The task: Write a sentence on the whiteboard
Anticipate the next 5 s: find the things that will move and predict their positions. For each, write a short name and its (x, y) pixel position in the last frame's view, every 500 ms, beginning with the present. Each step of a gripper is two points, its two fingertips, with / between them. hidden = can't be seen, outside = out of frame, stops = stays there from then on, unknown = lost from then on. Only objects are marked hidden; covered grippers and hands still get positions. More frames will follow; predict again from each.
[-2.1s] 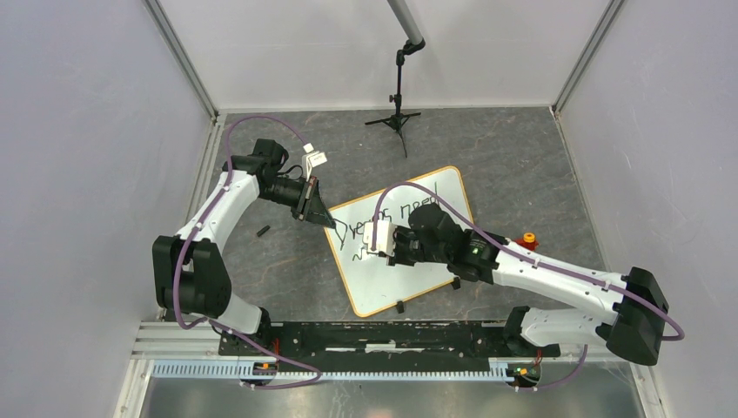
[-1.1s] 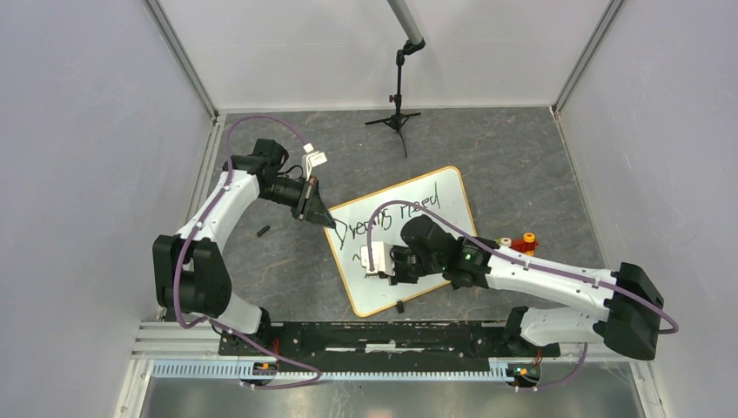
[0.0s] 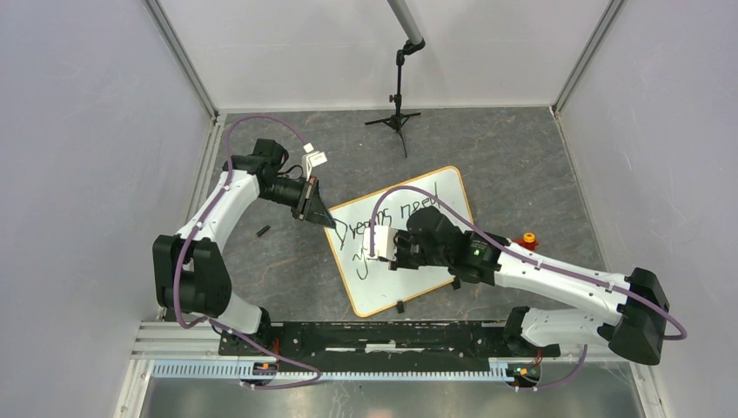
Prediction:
white marker pen: (383, 259) (384, 263) (385, 263) (383, 257) (389, 253) (391, 256) (392, 261) (396, 250) (397, 249) (398, 255) (402, 252)
robot's right gripper: (384, 251)/(384, 250) (385, 258)/(385, 258) (388, 256)/(388, 255) (385, 250)/(385, 249) (389, 247)/(389, 246) (390, 247)/(390, 246) (394, 257)/(394, 257) (396, 246)/(396, 246) (396, 244)/(396, 244) (398, 254)/(398, 253) (401, 251)/(401, 250)

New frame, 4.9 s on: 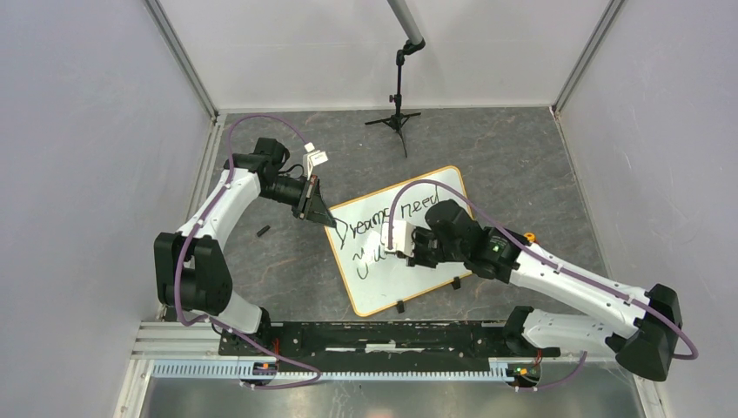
white marker pen: (402, 253) (401, 248) (399, 249) (401, 250) (403, 252) (406, 253) (411, 246) (418, 248) stops
robot's right gripper: (401, 252)/(401, 251) (400, 241)/(400, 240) (400, 243)/(400, 242) (400, 242)/(401, 241) (404, 256)/(404, 256) (405, 254)/(405, 253) (408, 246)/(408, 245) (407, 249)/(408, 248) (414, 247)/(414, 246) stops

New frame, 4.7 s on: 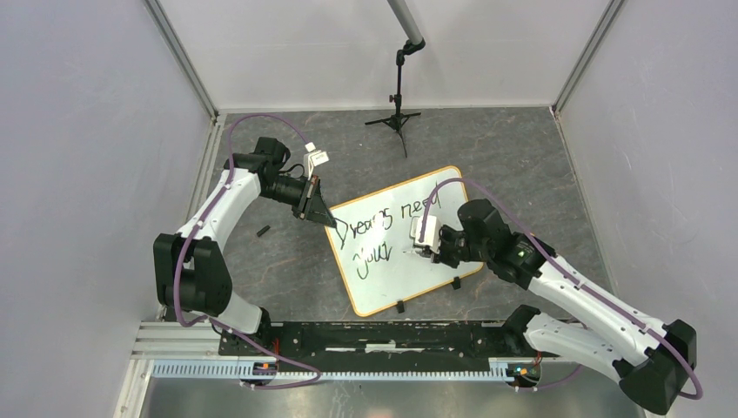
white marker pen: (424, 252) (420, 249) (423, 243) (419, 240) (420, 246) (423, 246) (428, 234) (426, 230) (426, 237) stops
robot's right gripper: (421, 251)/(421, 250) (416, 247)/(417, 247) (422, 237)/(422, 236) (416, 237)/(416, 237) (419, 247)/(420, 246) (425, 246)/(425, 245) (428, 231)/(428, 231) (425, 227)/(425, 227) (425, 233)/(425, 233) (427, 255)/(427, 255) (422, 239)/(422, 239)

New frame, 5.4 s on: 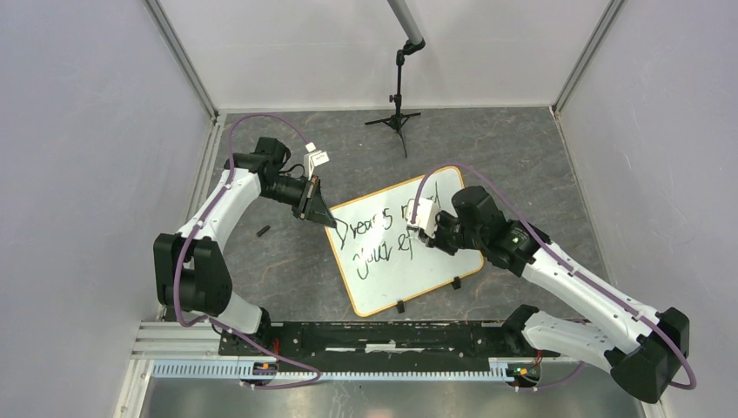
white marker pen: (424, 237) (429, 234) (431, 231) (431, 231) (431, 243) (429, 248) (427, 236) (431, 232) (432, 229) (456, 216) (459, 224)
robot's right gripper: (423, 235)/(424, 235) (429, 232)/(429, 232) (434, 227)/(434, 226) (432, 228)/(432, 228) (434, 241)/(434, 240) (430, 252)/(430, 251) (429, 236)/(429, 235) (437, 228)/(437, 228) (433, 230)/(434, 230) (453, 212)/(453, 212) (457, 222)/(457, 222)

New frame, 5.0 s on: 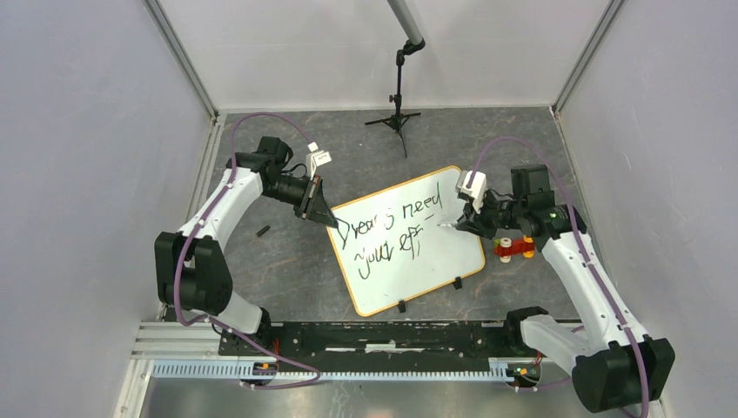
white marker pen: (459, 225) (447, 230) (444, 232) (443, 233) (446, 239) (447, 232) (446, 231) (448, 233) stops
robot's right gripper: (457, 223)/(457, 222) (442, 231)/(442, 230) (442, 230)/(442, 229) (440, 232)/(440, 231) (445, 238)/(446, 237) (445, 229)/(445, 229) (442, 229)/(443, 228) (445, 226)/(445, 226) (447, 226)/(447, 226) (450, 237)/(450, 236) (449, 233)/(449, 233)

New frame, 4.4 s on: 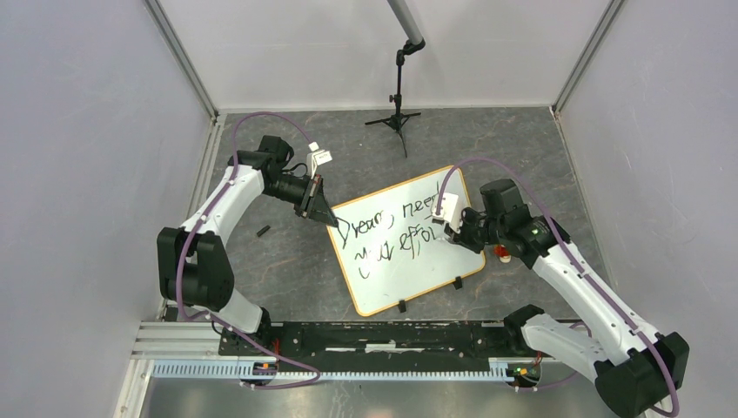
white marker pen: (451, 238) (453, 234) (456, 230) (457, 228) (458, 226) (460, 224) (461, 221) (460, 223) (461, 232) (463, 234) (467, 226)
robot's right gripper: (450, 237)/(450, 236) (450, 235)/(450, 234) (452, 225)/(453, 224) (453, 225)/(454, 225) (456, 223)/(456, 223) (458, 222)/(459, 222) (456, 219)/(456, 218) (455, 218)/(455, 217) (457, 231)/(457, 230) (462, 232)/(462, 232) (465, 224)/(465, 223)

